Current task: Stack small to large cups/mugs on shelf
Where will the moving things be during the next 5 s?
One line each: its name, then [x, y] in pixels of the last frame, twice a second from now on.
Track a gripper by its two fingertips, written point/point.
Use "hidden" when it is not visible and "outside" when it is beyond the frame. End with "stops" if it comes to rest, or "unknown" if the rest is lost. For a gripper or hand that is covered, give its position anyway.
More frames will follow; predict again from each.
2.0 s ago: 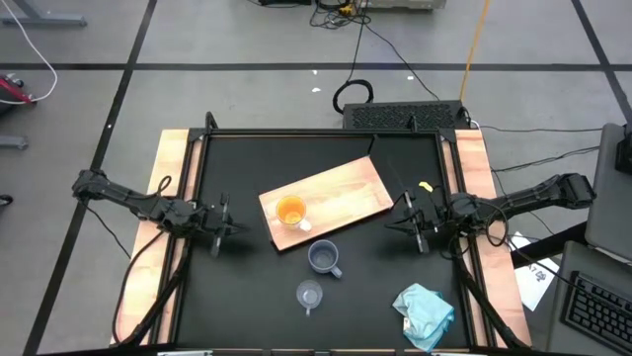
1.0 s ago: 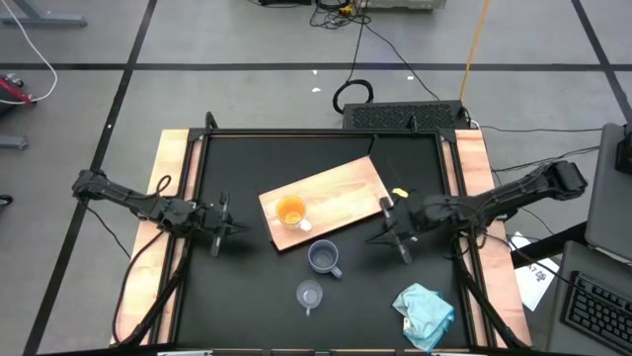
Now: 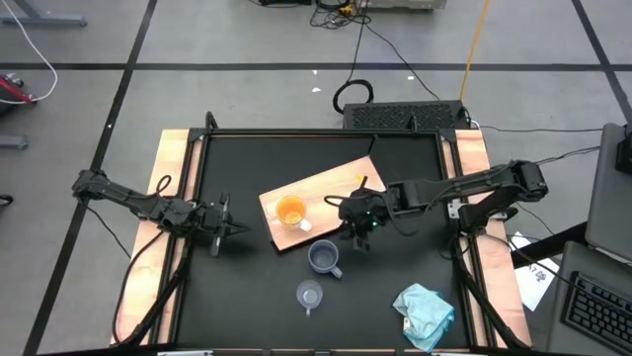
right gripper: [342, 239]/[340, 236] [342, 241]/[339, 238] [342, 244]/[339, 241] [340, 246]/[338, 242] [334, 247]/[332, 243] [328, 249]/[326, 244] [327, 252]/[325, 243] stops

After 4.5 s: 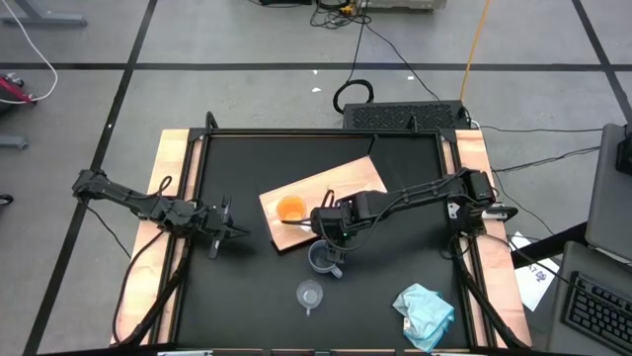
grey-blue mug: [324, 257] [324, 257] [324, 257] [325, 257] [330, 259] [332, 254] [332, 247] [331, 250] [339, 244] [345, 238] [344, 230]
right gripper: [327, 256]/[325, 242] [328, 256]/[326, 243] [328, 257]/[326, 243] [329, 257]/[327, 244] [330, 252]/[328, 247] [331, 246]/[330, 242] [332, 239]/[331, 235] [331, 242]/[329, 238] [339, 236]/[337, 232] [346, 228]/[344, 224] [345, 220]/[343, 216]

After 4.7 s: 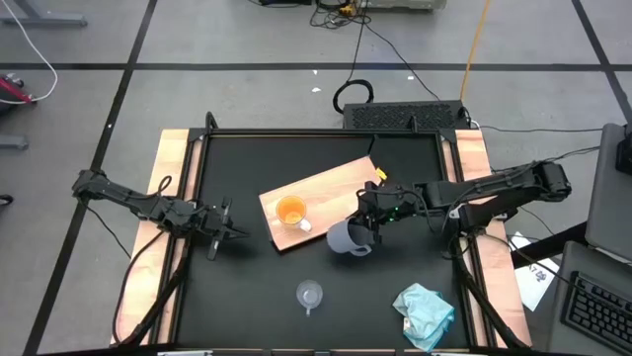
grey-blue mug: [346, 237] [344, 225] [342, 212] [340, 200] [337, 199] [334, 199] stops
right gripper: [347, 226]/[345, 222] [344, 216]/[342, 212] [341, 205]/[339, 201] [339, 195]/[337, 191] [336, 194]/[334, 190] [332, 194]/[330, 190] [329, 198]/[327, 194] stops

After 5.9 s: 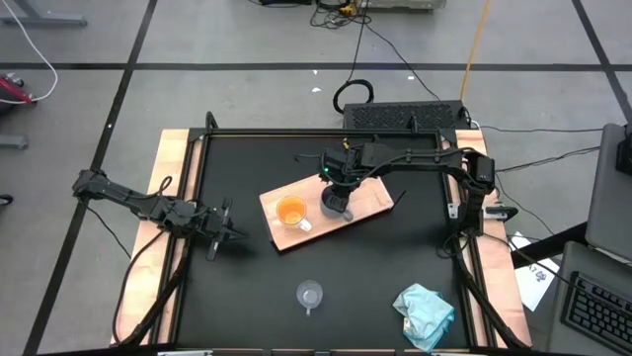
right gripper: [333, 203]/[328, 192] [333, 202]/[328, 191] [333, 201]/[328, 189] [342, 202]/[339, 192] [359, 204]/[356, 197] [375, 206]/[374, 202] [383, 212]/[383, 209] [387, 220]/[387, 217] [388, 226]/[388, 223] [387, 230]/[387, 228] [388, 230]/[388, 228]

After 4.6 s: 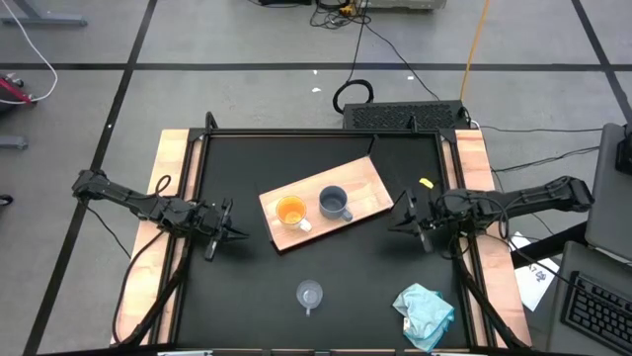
left gripper: [248, 237]/[248, 234] [249, 237]/[249, 234] [251, 233]/[251, 230] [253, 228]/[253, 225] [276, 231]/[277, 229] [299, 238]/[301, 236] [301, 254]/[303, 252] [303, 270]/[306, 267] [308, 294]/[313, 291] [307, 296]/[317, 289] [306, 299]/[318, 292]
right gripper: [387, 230]/[387, 228] [389, 230]/[389, 228] [390, 232]/[390, 230] [392, 233]/[392, 231] [392, 233]/[392, 231] [393, 233]/[393, 231] [397, 232]/[397, 230] [401, 231]/[401, 229] stops

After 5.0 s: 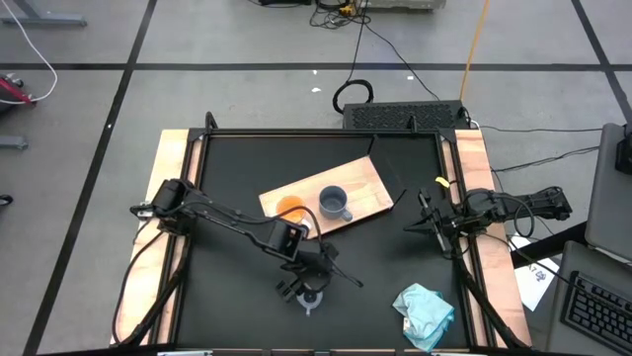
clear plastic cup: [309, 295] [309, 295] [309, 295] [310, 295] [311, 295] [312, 296] [322, 299] [337, 287] [337, 267] [328, 252] [320, 236]
left gripper: [306, 299]/[318, 292] [305, 298]/[317, 290] [304, 296]/[316, 288] [303, 295]/[315, 287] [304, 293]/[313, 287] [305, 291]/[311, 288] [314, 293]/[318, 290] [330, 279]/[333, 276] [330, 258]/[332, 255] [318, 239]/[320, 236] [307, 221]/[307, 218]

